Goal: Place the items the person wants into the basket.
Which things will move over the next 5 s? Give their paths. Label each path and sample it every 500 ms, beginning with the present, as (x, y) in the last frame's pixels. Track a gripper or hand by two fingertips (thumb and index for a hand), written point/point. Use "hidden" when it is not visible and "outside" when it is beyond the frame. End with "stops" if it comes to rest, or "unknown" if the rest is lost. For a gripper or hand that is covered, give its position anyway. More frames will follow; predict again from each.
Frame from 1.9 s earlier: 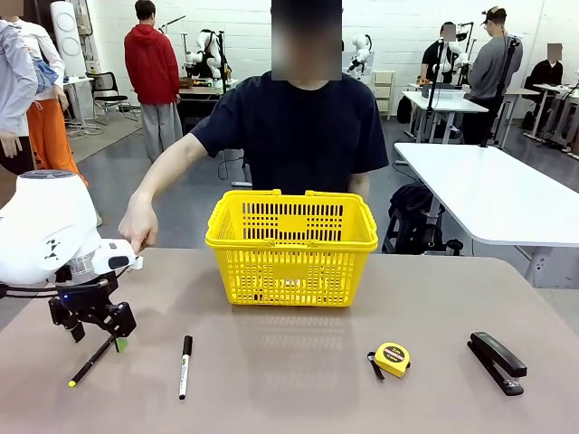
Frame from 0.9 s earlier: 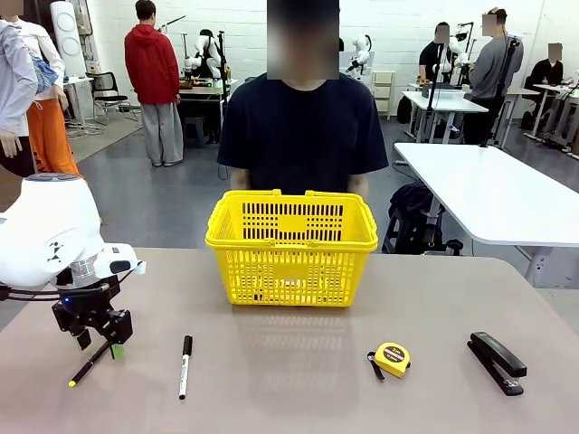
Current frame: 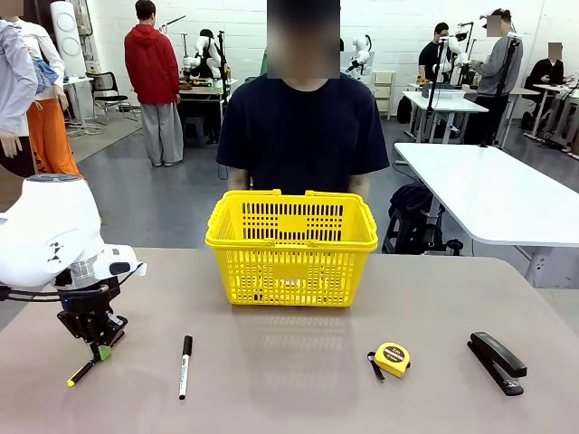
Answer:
black pen with yellow tip: (97, 358) (87, 346) (56, 295) (46, 257) (54, 254) (113, 227) (236, 172) (271, 197) (276, 222) (282, 246) (283, 257)
robot's left gripper: (103, 355)/(98, 354) (95, 351)/(90, 349) (61, 287)/(57, 284) (54, 254)/(50, 252) (55, 255)/(51, 252) (136, 223)/(133, 220) (248, 168)/(247, 165) (274, 204)/(274, 202) (280, 228)/(280, 225) (285, 246)/(286, 243) (286, 250)/(287, 236)

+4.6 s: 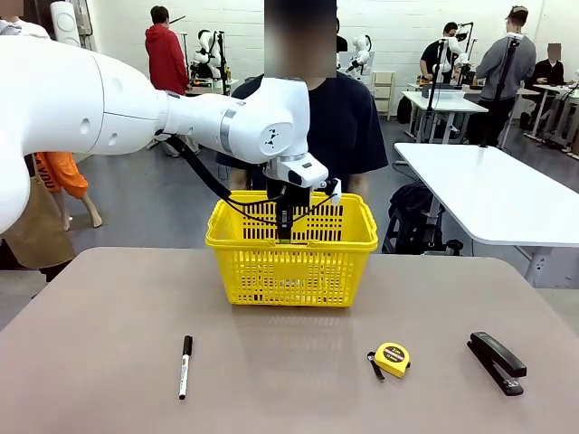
black pen with yellow tip: (283, 250) (283, 260) (283, 267) stops
robot's left gripper: (285, 248)/(286, 244) (286, 250)/(287, 234) (285, 251)/(287, 230) (286, 247)/(287, 224) (253, 199)/(239, 174) (120, 238)/(103, 206) (88, 267)/(67, 237) (90, 266)/(67, 236) (90, 265)/(67, 236) (39, 230)/(36, 205) outside

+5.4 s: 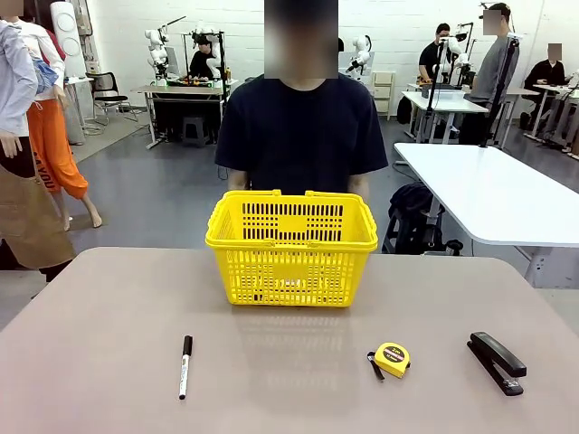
hand on the right: outside outside (418, 214)/(432, 222) (455, 252)/(475, 265) (447, 256)/(467, 273) (442, 260)/(460, 279) stops
robot's right gripper: outside outside outside outside outside outside outside/(556, 313) (566, 317)/(520, 316) (566, 316)/(521, 316) (564, 316)/(519, 316) (531, 325)/(486, 328)

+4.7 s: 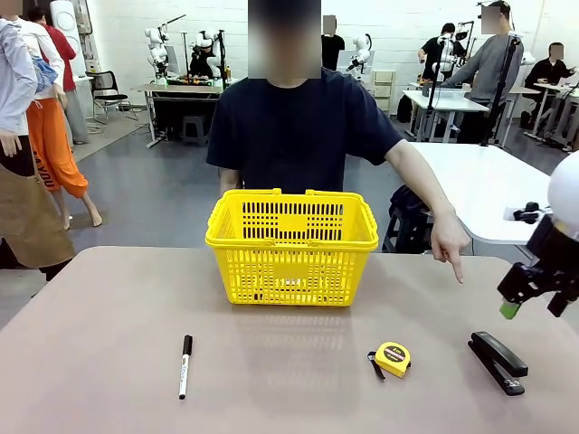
black stapler: (498, 363) (498, 363) (498, 363) (503, 352) (511, 336) (520, 319) (528, 273) (524, 218) (476, 203) (428, 187) (383, 185)
robot's right gripper: (552, 315)/(506, 316) (525, 331)/(481, 337) (524, 349)/(480, 356) (499, 366)/(496, 366) (500, 364)/(494, 365) (513, 350)/(498, 353) (547, 256)/(528, 258) (546, 223)/(525, 224) (546, 222)/(525, 222) (455, 191)/(441, 194) (341, 186)/(333, 190)

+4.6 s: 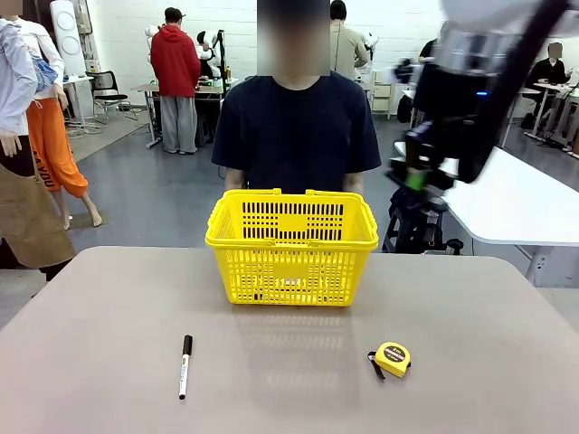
black stapler: (419, 184) (374, 185) (330, 187) (312, 189) (304, 204) (292, 231) (298, 250) (299, 257) stops
robot's right gripper: (418, 183)/(407, 186) (334, 188)/(326, 193) (317, 185)/(310, 191) (318, 187)/(310, 192) (309, 202)/(303, 208) (298, 229)/(294, 235) (298, 246)/(294, 252) (298, 244)/(291, 255) (300, 238)/(289, 254) (303, 235)/(292, 251) (342, 190)/(320, 207)

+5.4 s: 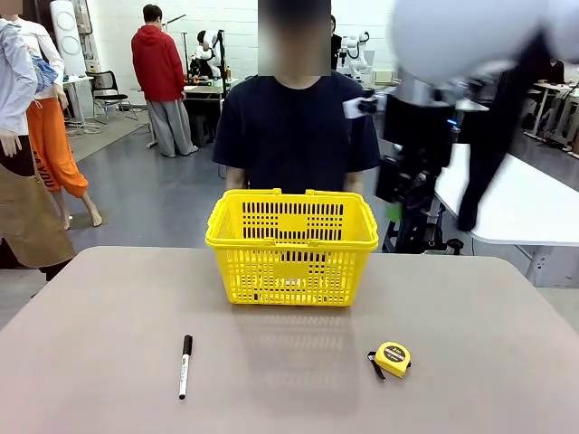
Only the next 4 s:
robot's right gripper: (423, 197)/(388, 217) (501, 260)/(458, 279) (501, 261)/(458, 278) (501, 260)/(458, 278) (573, 187)/(554, 193) outside outside outside outside

